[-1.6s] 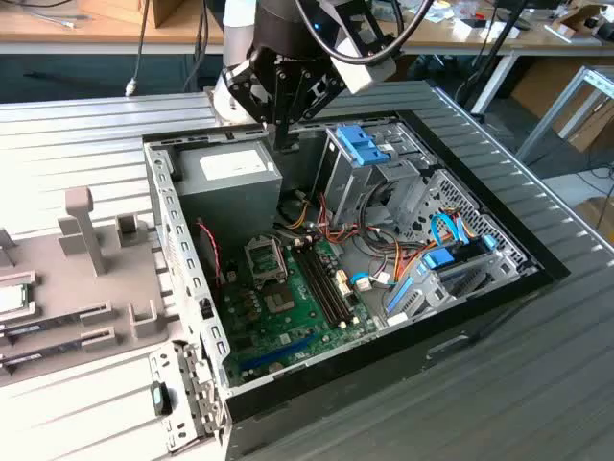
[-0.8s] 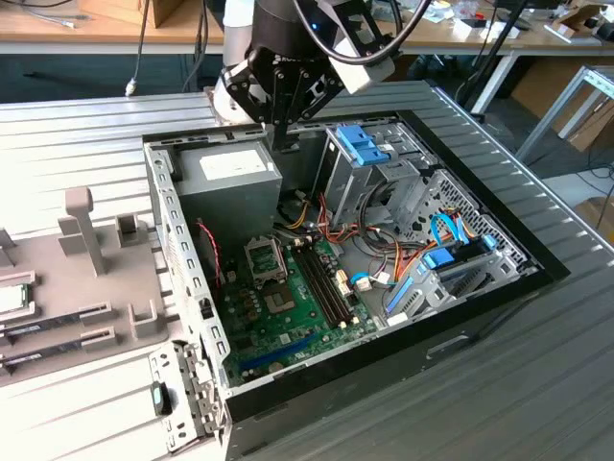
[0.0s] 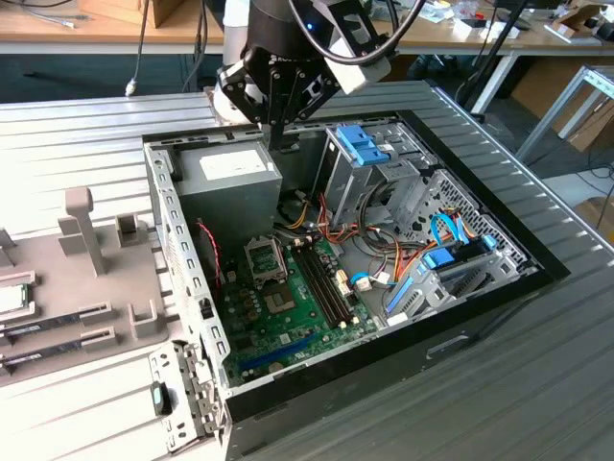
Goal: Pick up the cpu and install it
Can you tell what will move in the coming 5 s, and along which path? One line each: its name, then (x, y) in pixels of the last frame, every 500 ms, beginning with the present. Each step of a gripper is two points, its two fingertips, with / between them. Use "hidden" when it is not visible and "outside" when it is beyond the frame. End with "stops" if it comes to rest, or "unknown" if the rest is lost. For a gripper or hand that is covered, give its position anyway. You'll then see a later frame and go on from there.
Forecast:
gripper: (273, 145)/(272, 145) (272, 146)/(271, 146) (270, 146)/(270, 146) (269, 146)/(268, 146) (267, 146)/(267, 146) (266, 146)/(266, 146) (265, 146)/(265, 146) (264, 146)/(263, 147) (262, 147)/(261, 147) stops

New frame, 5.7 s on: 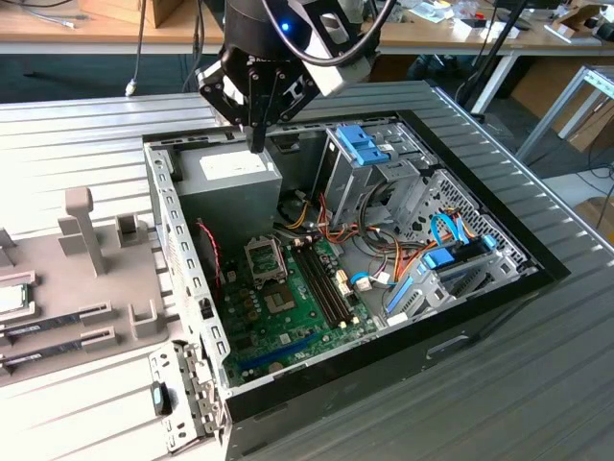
gripper: (256, 148)/(255, 148) (254, 148)/(253, 148) (252, 148)/(251, 148) (249, 148)/(248, 148) (247, 149)/(246, 149) (244, 149)/(244, 149) (241, 149)/(241, 149) (239, 150)/(239, 150) (236, 150)/(235, 150) (233, 150)/(232, 151) (231, 151)/(230, 151)

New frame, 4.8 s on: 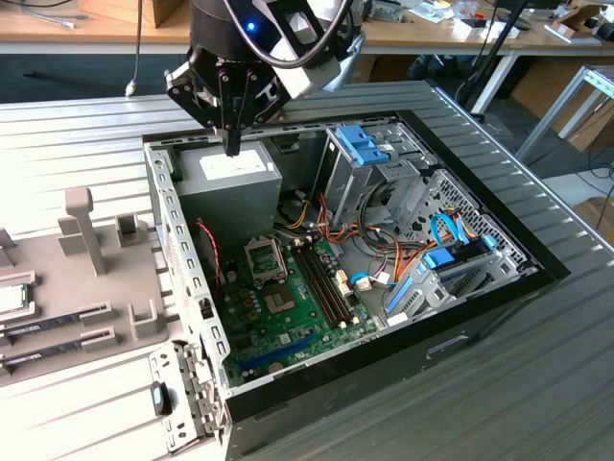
gripper: (232, 151)/(231, 151) (229, 151)/(229, 151) (227, 151)/(227, 151) (225, 152)/(224, 152) (221, 152)/(220, 152) (216, 153)/(216, 153) (213, 153)/(213, 153) (210, 154)/(210, 154) (205, 154)/(205, 154) (202, 155)/(202, 155) (199, 155)/(199, 155)

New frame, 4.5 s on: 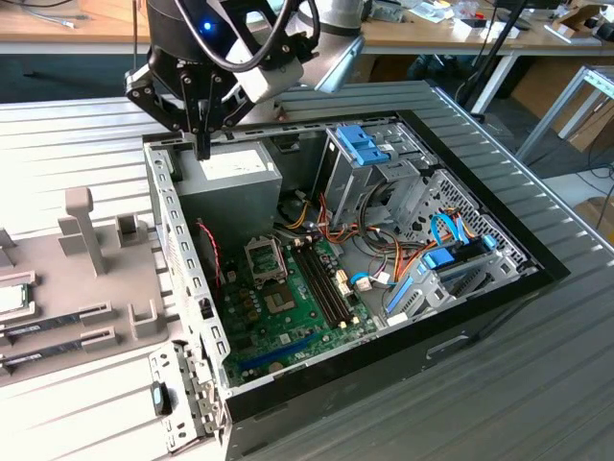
gripper: (202, 155)/(202, 155) (199, 155)/(199, 155) (195, 156)/(194, 156) (191, 156)/(190, 156) (188, 157)/(187, 157) (185, 157)/(184, 157) (181, 158)/(180, 158) (178, 158)/(177, 158) (175, 158)/(174, 158) (171, 159)/(171, 159) (167, 160)/(166, 160)

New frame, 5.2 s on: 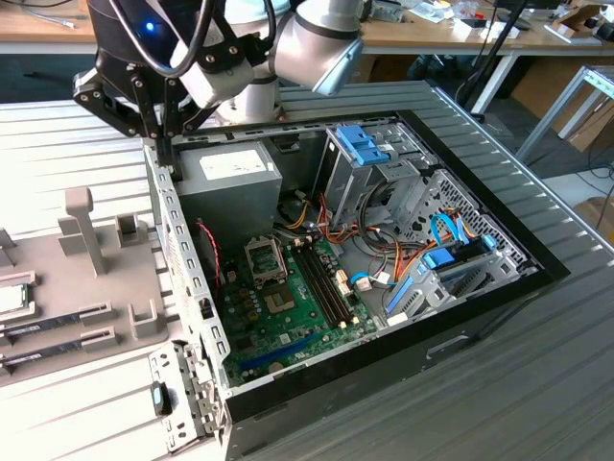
gripper: (165, 160)/(164, 160) (162, 160)/(162, 160) (159, 161)/(158, 161) (156, 161)/(156, 161) (152, 162)/(151, 162) (147, 163)/(146, 163) (143, 163)/(142, 163) (139, 164)/(139, 164) (135, 164)/(135, 164) (132, 165)/(131, 165) (127, 165)/(126, 165)

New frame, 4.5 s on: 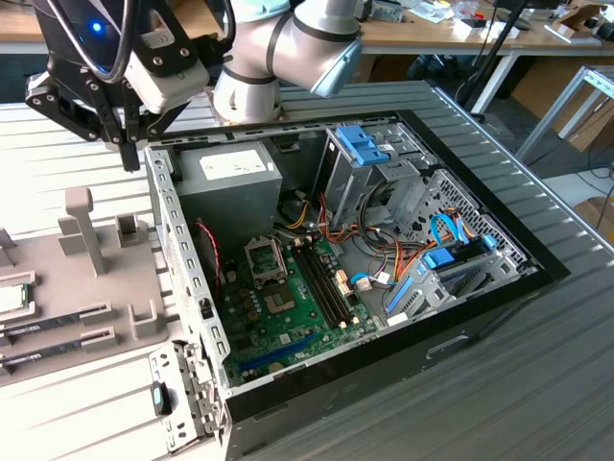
gripper: (132, 165)/(131, 165) (127, 165)/(126, 165) (120, 166)/(119, 166) (115, 167)/(115, 167) (108, 168)/(107, 168) (101, 169)/(101, 169) (96, 170)/(95, 170) (93, 170)/(92, 170) (89, 171)/(88, 171) (84, 172)/(84, 172) (79, 173)/(79, 173)

